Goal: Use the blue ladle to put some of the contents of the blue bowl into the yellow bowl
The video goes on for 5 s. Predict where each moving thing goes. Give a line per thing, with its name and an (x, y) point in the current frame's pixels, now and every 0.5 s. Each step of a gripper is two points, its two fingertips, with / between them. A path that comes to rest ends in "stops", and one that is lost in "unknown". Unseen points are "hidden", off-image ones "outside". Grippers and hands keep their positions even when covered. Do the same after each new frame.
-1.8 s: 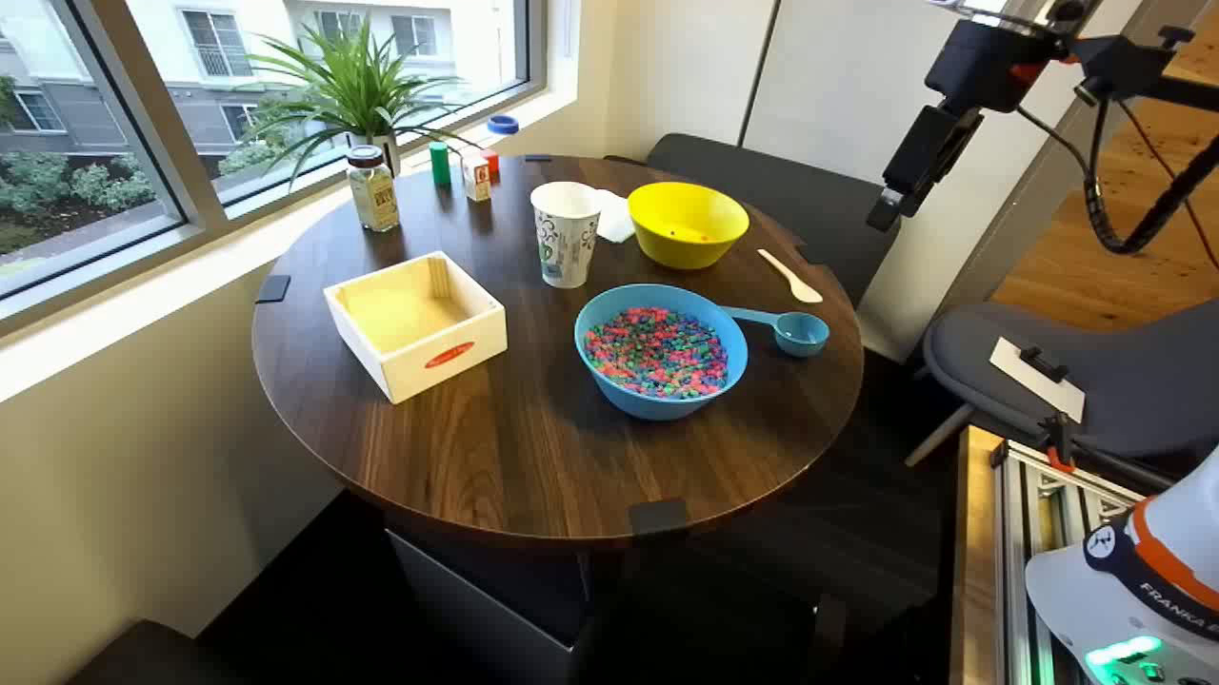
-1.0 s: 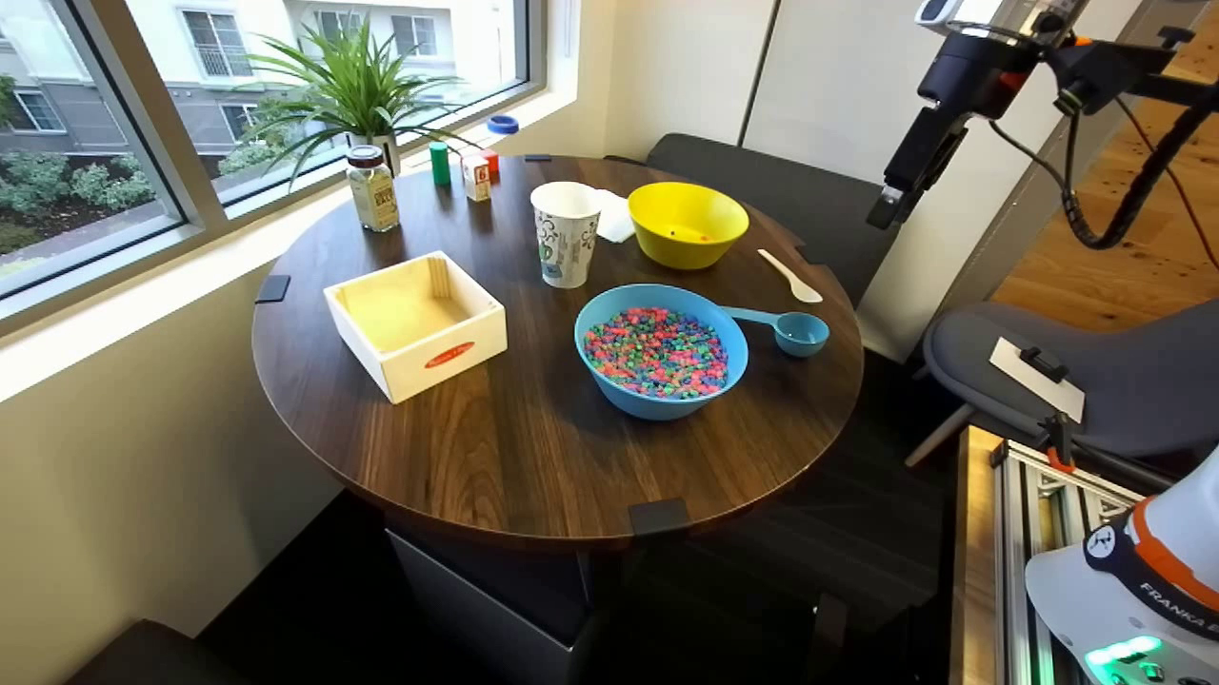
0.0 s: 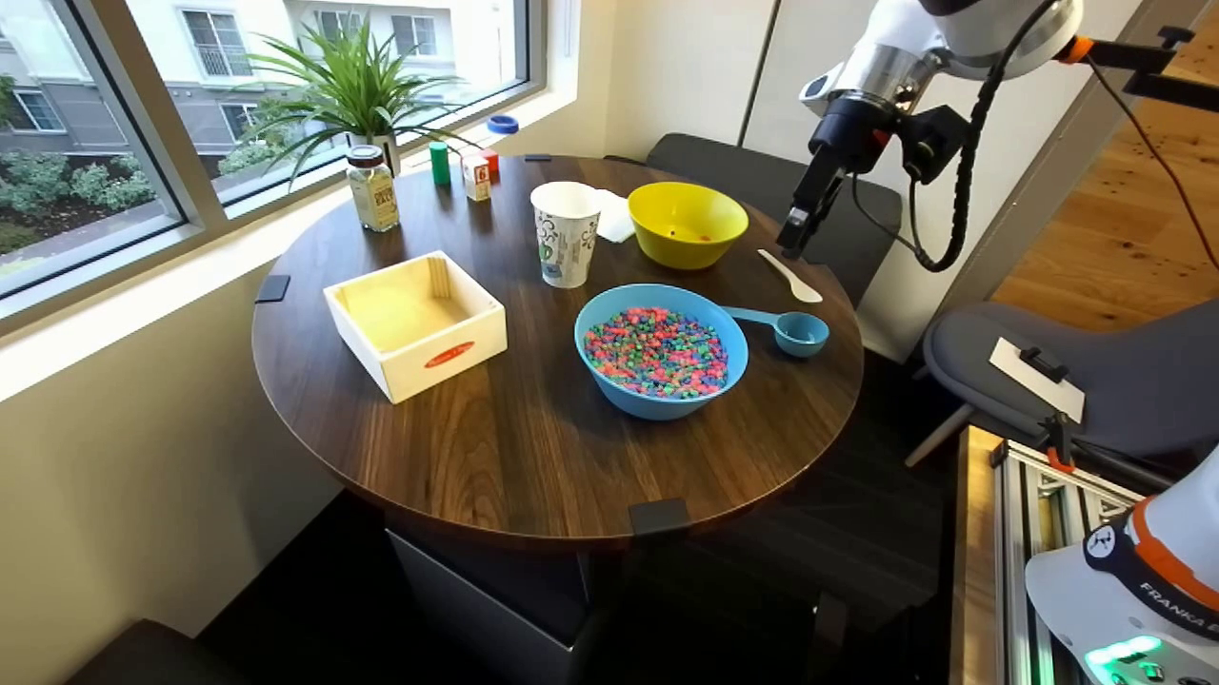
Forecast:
gripper: (789, 260)/(785, 250) (761, 286)/(751, 273) (753, 300)/(737, 286) (748, 308)/(726, 295) (746, 315)/(725, 305) (734, 317)/(726, 314) (737, 319)/(727, 316) (739, 316)/(717, 310) (743, 326)/(729, 322) stops

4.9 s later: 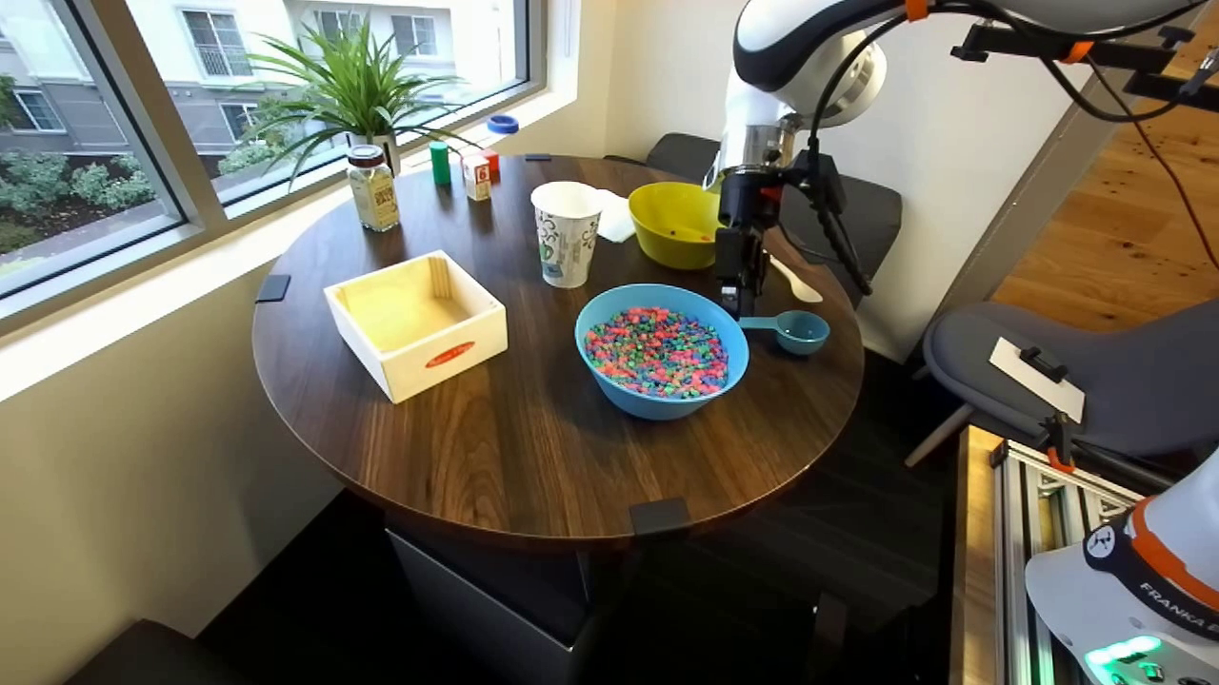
blue ladle: (787, 331) (788, 332) (790, 329) (800, 303) (771, 280) (767, 277) (725, 252) (684, 274) (665, 306) (641, 318) (627, 328)
gripper: (745, 326)/(733, 323) (739, 328)/(737, 328) (741, 325)/(739, 324) (751, 295)/(750, 296) (717, 263)/(715, 264) (716, 262)/(714, 263) (673, 225)/(671, 226) (636, 254)/(634, 257) (614, 287)/(613, 290) (589, 296)/(586, 299) (578, 303)/(576, 306)

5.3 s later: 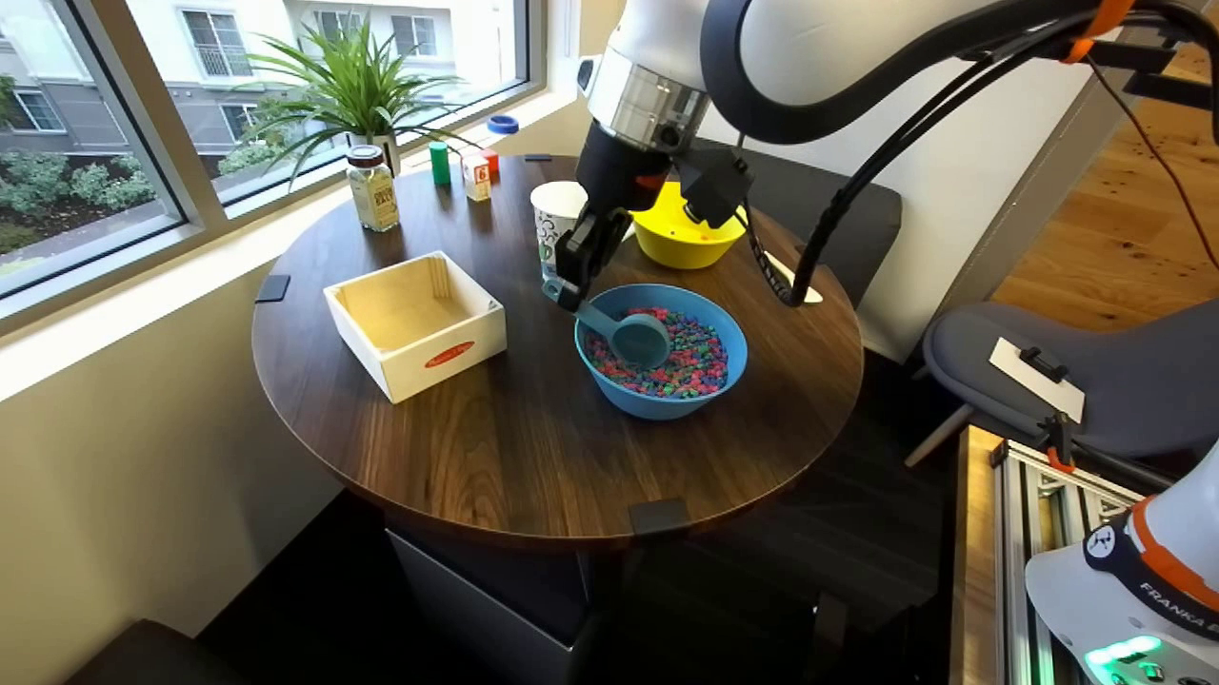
blue ladle: (621, 331) (617, 335) (619, 333) (624, 327) (629, 321) (644, 303) (664, 247) (684, 196) (690, 180) (700, 161) (705, 145)
gripper: (572, 303)/(569, 306) (570, 307)/(566, 310) (562, 305)/(559, 306) (565, 294)/(562, 295) (578, 291)/(576, 292) (594, 273)/(593, 273) (616, 215)/(616, 214) (644, 146)/(644, 144) (641, 152)/(641, 150) (662, 112)/(661, 110) (672, 111)/(672, 109)

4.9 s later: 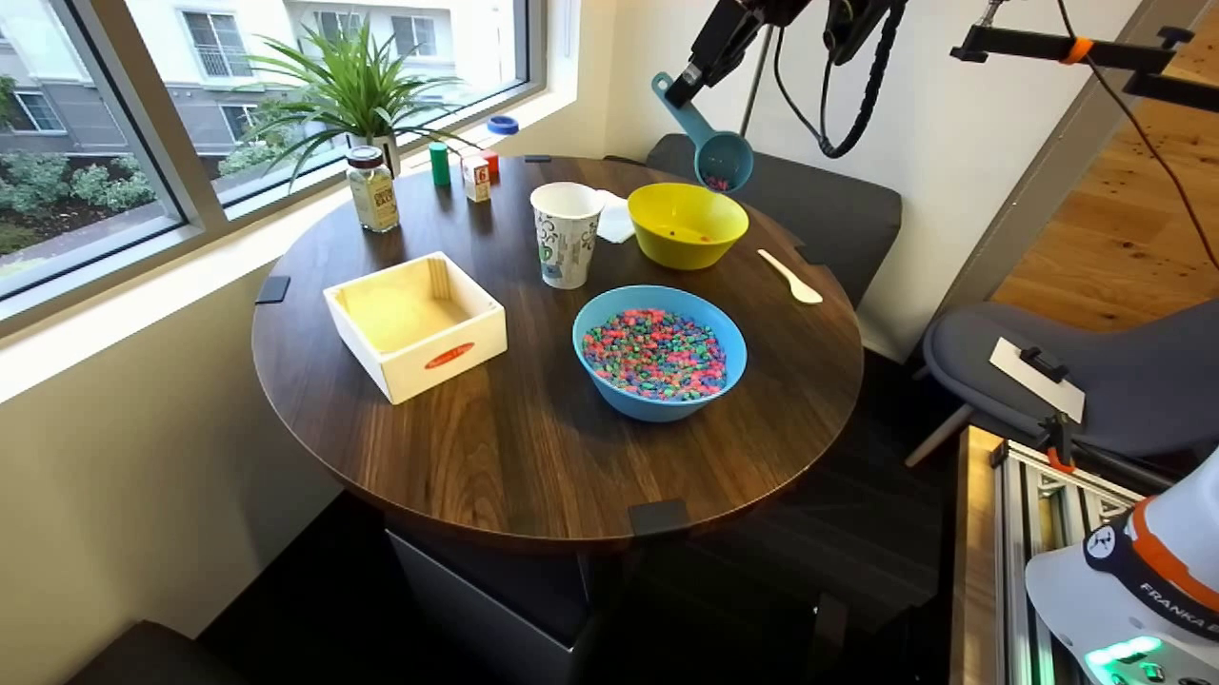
blue ladle: (709, 145) (697, 145) (700, 146) (689, 147) (679, 145) (674, 150) (672, 152) (679, 145) (685, 138) (689, 143) (686, 171)
gripper: (673, 108)/(673, 107) (663, 113)/(662, 112) (670, 120)/(669, 120) (659, 116)/(657, 117) (649, 115)/(647, 117) (642, 126)/(639, 128) (641, 125)/(638, 128) (654, 118)/(651, 121) (660, 104)/(657, 107) (649, 101)/(646, 104) (606, 148)/(603, 150)

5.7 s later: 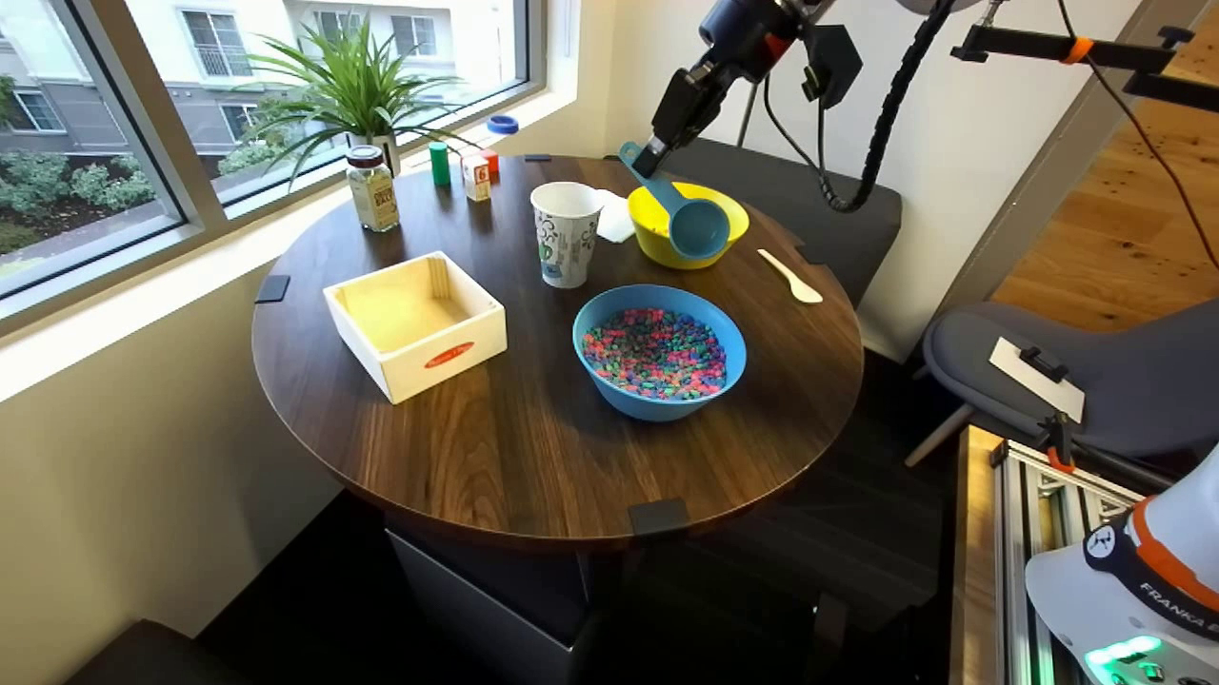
blue ladle: (682, 209) (712, 234) (742, 258) (765, 281) (760, 295) (751, 304) (739, 306) (734, 311) stops
gripper: (643, 175)/(641, 175) (679, 208)/(678, 208) (707, 230)/(707, 229) (721, 260)/(721, 260) (720, 281)/(720, 281) (708, 284)/(708, 283) (695, 285)/(694, 283) (691, 291)/(689, 289) (689, 296)/(688, 295) (691, 300)/(689, 299) (700, 302)/(692, 296)

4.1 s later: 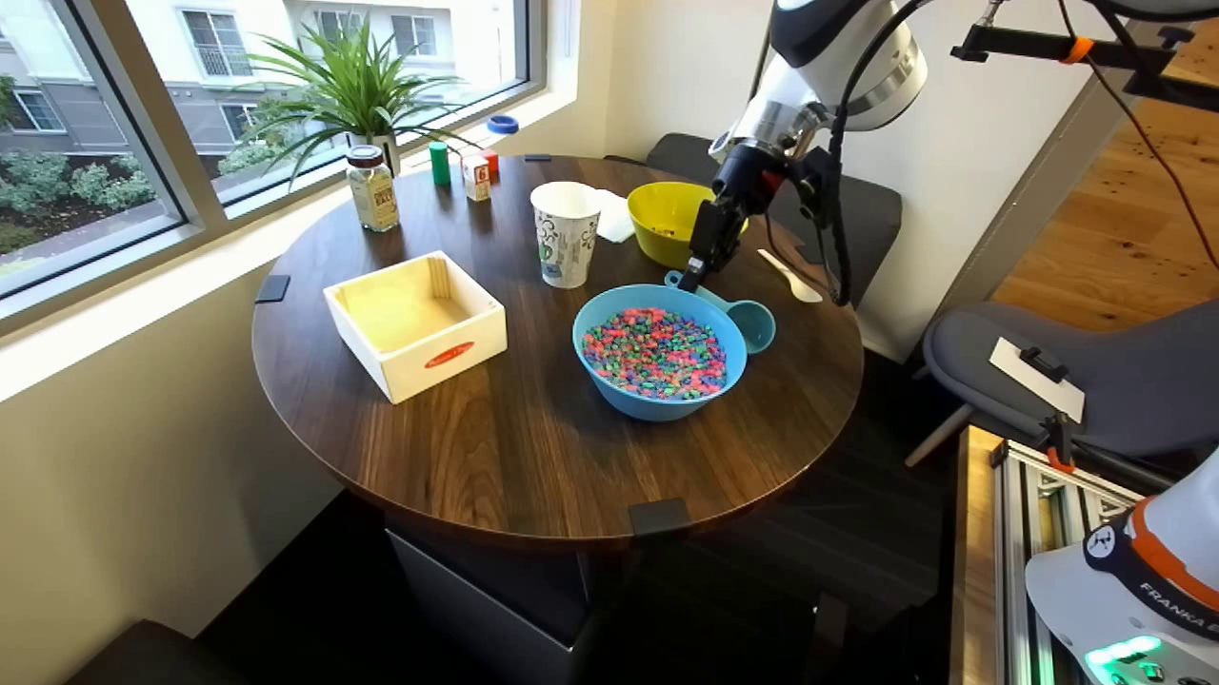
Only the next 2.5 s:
gripper: (689, 297)/(688, 296) (691, 301)/(690, 299) (701, 301)/(692, 293) (704, 278)/(690, 266) (703, 260)/(688, 245) (718, 224)/(692, 213)

